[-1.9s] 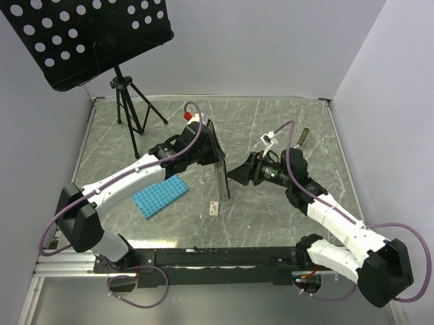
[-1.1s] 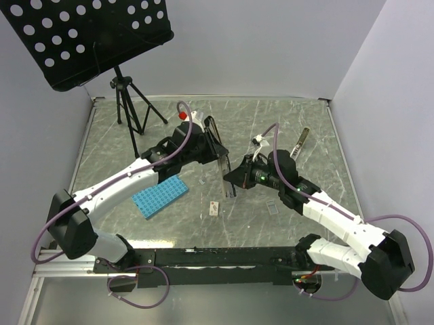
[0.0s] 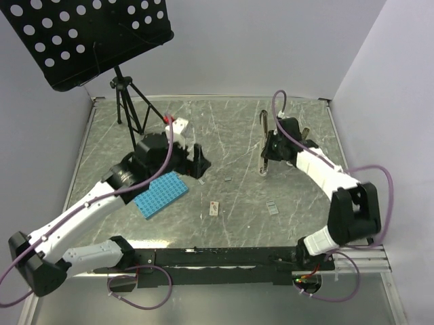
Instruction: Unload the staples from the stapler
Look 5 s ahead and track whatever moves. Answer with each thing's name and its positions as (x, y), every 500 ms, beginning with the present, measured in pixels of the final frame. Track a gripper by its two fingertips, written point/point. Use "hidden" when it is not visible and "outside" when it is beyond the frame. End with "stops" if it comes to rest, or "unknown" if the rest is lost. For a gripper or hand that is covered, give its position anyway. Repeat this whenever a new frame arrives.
robot's left gripper: (189, 153)/(210, 163) (172, 155)/(195, 165) (171, 155)/(194, 164) (169, 153)/(192, 162) (157, 150)/(182, 156) (151, 150)/(177, 153) stops
robot's right gripper: (263, 155)/(265, 155) (264, 156)/(266, 156) (260, 151)/(267, 153) (255, 136)/(271, 139) (228, 184)/(244, 182) (242, 195)/(261, 194) (259, 202)/(281, 204) (259, 205)/(280, 205) (261, 205)/(274, 204) (264, 205)/(272, 205) (264, 204)/(270, 204)

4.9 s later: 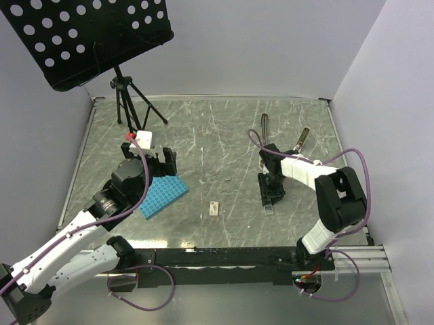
small grey staple tray: (269, 208) (260, 202) (249, 196) stops
robot's left gripper: (148, 149)/(174, 152) (148, 149)/(174, 152) (146, 149)/(172, 151) (144, 148)/(170, 150) (134, 149)/(161, 149) (130, 148)/(157, 147) stops
robot's right gripper: (264, 204)/(270, 204) (256, 198)/(262, 198) (240, 192)/(251, 190) (226, 176)/(238, 174) (210, 177)/(221, 174) (198, 181)/(208, 178) (194, 181)/(203, 179) (188, 183)/(197, 180) (193, 183)/(202, 180) (197, 182)/(206, 179) (193, 187)/(203, 184)

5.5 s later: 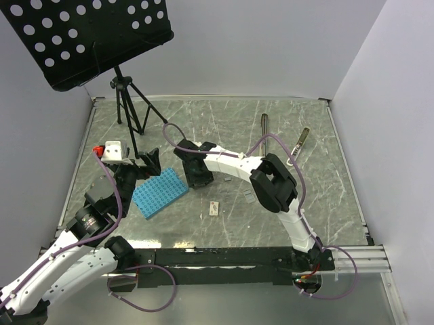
robot's right gripper: (194, 187)/(205, 184) (198, 187)/(205, 185) (199, 187)/(204, 185) (217, 191)/(221, 189) (249, 194)/(254, 192) (247, 195)/(252, 193) (246, 194)/(251, 192) (246, 195)/(252, 193) stops

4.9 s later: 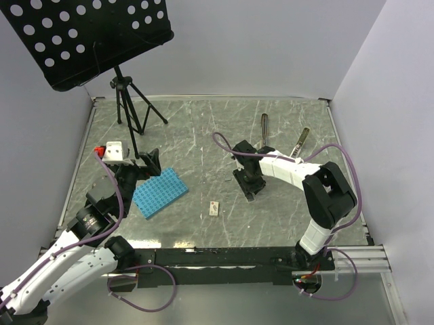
robot's right gripper: (247, 196)/(254, 193) (246, 196)/(254, 192) (247, 196)/(255, 192) (248, 194)/(256, 191) (235, 177)/(248, 174) (220, 175)/(232, 173) (221, 179)/(232, 176) (223, 180)/(230, 178) (230, 184)/(235, 183) (248, 194)/(254, 192) (248, 196)/(254, 194)

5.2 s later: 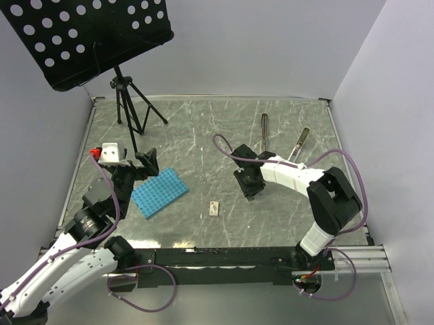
robot's left gripper: (127, 149)/(154, 148) (127, 149)/(154, 148) (127, 149)/(154, 148) (127, 149)/(154, 148) (127, 149)/(154, 148) (138, 153)/(163, 151) (184, 180)/(193, 179) (211, 199)/(213, 199) (218, 208)/(221, 208) (223, 216)/(224, 216) (217, 213)/(218, 213)

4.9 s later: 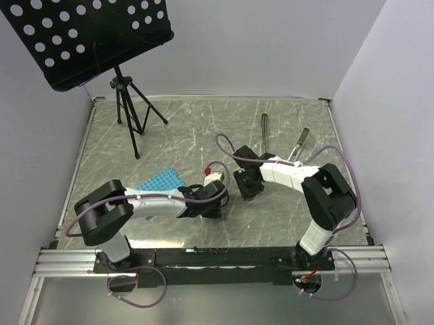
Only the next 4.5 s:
small grey staple tray: (248, 196) (248, 196) (244, 198) (236, 204) (228, 207) (222, 209) hidden hidden hidden hidden
robot's left gripper: (218, 213)/(219, 213) (209, 213)/(211, 213) (196, 202)/(201, 201) (191, 196)/(199, 193) (194, 204)/(200, 201) (198, 205)/(202, 203) (200, 206)/(203, 204) (201, 205)/(204, 204) stops
robot's right gripper: (244, 198)/(252, 195) (244, 198)/(251, 196) (240, 201)/(247, 198) (232, 207)/(238, 203) (226, 213)/(231, 208) (222, 215)/(226, 211) (220, 217)/(224, 212) stops

